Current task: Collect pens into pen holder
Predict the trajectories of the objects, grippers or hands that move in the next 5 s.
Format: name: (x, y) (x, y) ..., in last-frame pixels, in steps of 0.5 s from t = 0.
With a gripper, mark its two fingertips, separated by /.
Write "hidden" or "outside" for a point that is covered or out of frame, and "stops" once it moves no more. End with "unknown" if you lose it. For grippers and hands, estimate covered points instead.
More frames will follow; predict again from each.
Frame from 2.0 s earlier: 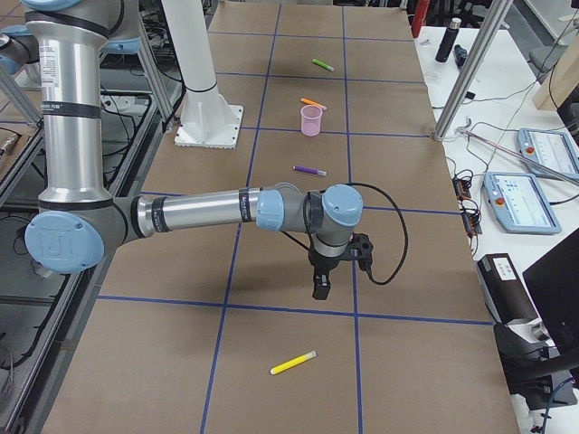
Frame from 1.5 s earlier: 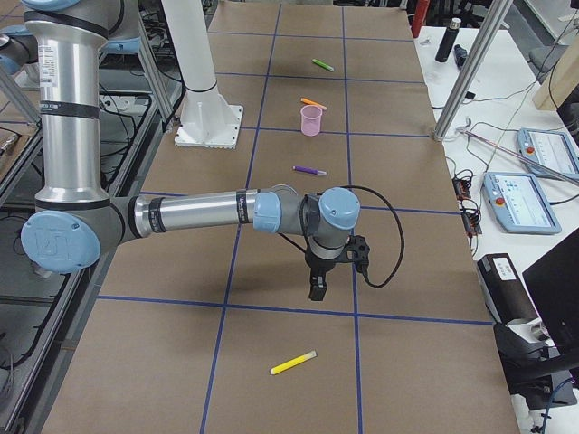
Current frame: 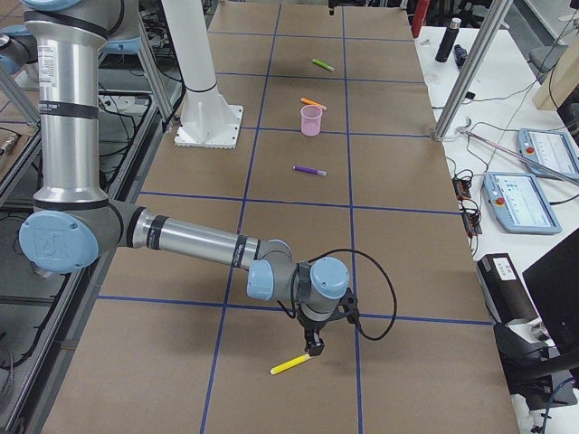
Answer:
yellow pen: (293, 363) (293, 363) (293, 363) (293, 363) (293, 363) (293, 363) (293, 363) (293, 363) (293, 361) (292, 359) (310, 334)
robot's right gripper: (301, 317)/(309, 347) (302, 331)/(308, 360) (302, 337)/(307, 364) (297, 341)/(302, 366) (296, 343)/(301, 365) (296, 346)/(299, 363) (297, 347)/(300, 363) (296, 348)/(300, 364) (295, 349)/(298, 365) (295, 356)/(296, 361) (305, 350)/(306, 356)

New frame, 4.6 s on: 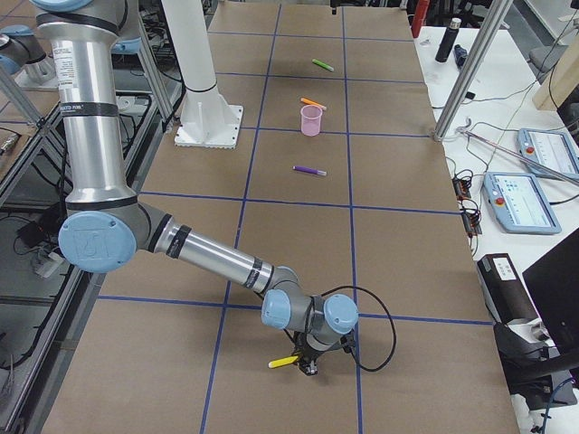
yellow pen: (292, 359) (313, 330) (334, 301) (341, 251) (339, 185) (336, 120) (330, 107) (324, 102) (321, 99) hidden hidden
robot's left gripper: (336, 8)/(332, 16) (337, 7)/(333, 15) (341, 17)/(337, 24) (341, 36)/(334, 44) (338, 43)/(329, 50) (337, 45)/(328, 52) (336, 45)/(326, 53) (334, 47)/(324, 54) (333, 48)/(323, 55) (330, 53)/(320, 60) (329, 59)/(319, 65)
robot's right gripper: (295, 356)/(296, 361) (307, 347)/(308, 353) (333, 310)/(334, 315) (353, 241)/(353, 246) (349, 165)/(349, 170) (340, 114)/(340, 118) (327, 97)/(327, 101) (325, 96)/(325, 99) (323, 102)/(322, 106) (320, 104)/(319, 110) (319, 96)/(317, 111)

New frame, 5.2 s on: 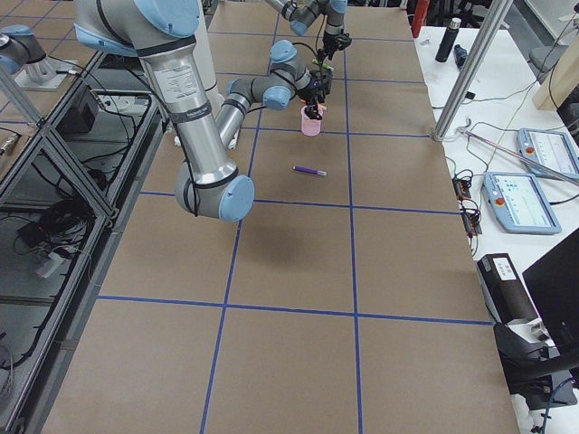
robot's right gripper: (322, 102)/(319, 118) (329, 117)/(326, 134) (328, 125)/(325, 142) stops

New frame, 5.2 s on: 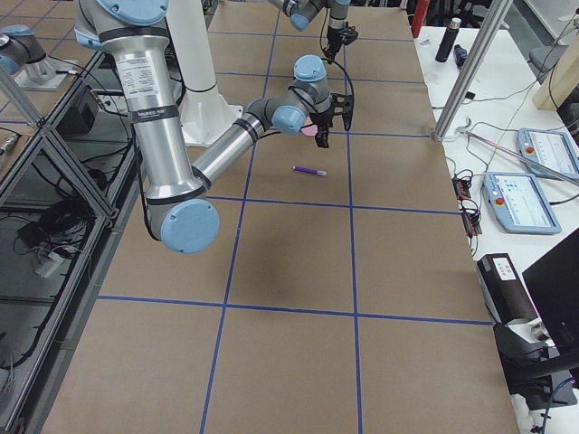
green pen: (326, 60) (325, 71) (324, 82) hidden hidden hidden hidden hidden hidden hidden hidden
robot's left gripper: (330, 64)/(328, 65) (326, 78)/(324, 80) (326, 87)/(323, 89) (324, 100)/(321, 102) (323, 100)/(320, 103) (325, 92)/(315, 101) (328, 75)/(320, 83) (326, 62)/(320, 70) (325, 59)/(320, 67) stops
robot's right gripper: (330, 128)/(326, 147) (331, 141)/(327, 160) (331, 145)/(328, 164) (331, 147)/(328, 166) (331, 147)/(328, 166) (333, 149)/(329, 168) (326, 149)/(322, 167) (319, 154)/(314, 168) (318, 163)/(314, 176) stops

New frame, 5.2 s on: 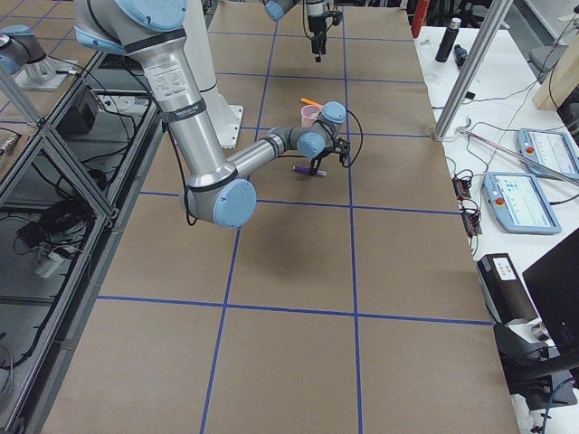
purple pen: (309, 170) (315, 159) (320, 147) (325, 136) (324, 125) (323, 114) (320, 109) (314, 116) hidden hidden hidden
robot's left gripper: (323, 56)/(318, 63) (322, 55)/(317, 62) (321, 54)/(316, 61) (321, 52)/(316, 59) (319, 52)/(314, 58) (319, 52)/(314, 59) (319, 53)/(314, 60) (319, 55)/(314, 62) (325, 65)/(320, 73) (335, 82)/(329, 91) (331, 89)/(324, 96)
robot's right gripper: (314, 164)/(311, 174) (312, 168)/(311, 173) (315, 161)/(314, 165) (326, 137)/(325, 140) (328, 108)/(328, 112) (327, 103)/(326, 106) (323, 106)/(323, 109) (319, 105)/(319, 113) (324, 103)/(322, 116) (333, 123)/(331, 137) (336, 142)/(334, 157)

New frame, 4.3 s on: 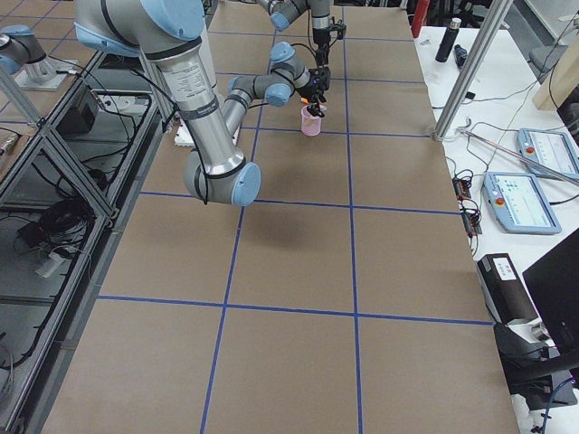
robot's left gripper: (333, 77)/(327, 85) (334, 87)/(327, 95) (325, 93)/(318, 100) (317, 99)/(311, 105) (317, 103)/(312, 108) stops
robot's right gripper: (331, 116)/(329, 130) (335, 134)/(333, 149) (336, 162)/(334, 178) (334, 178)/(333, 195) stops

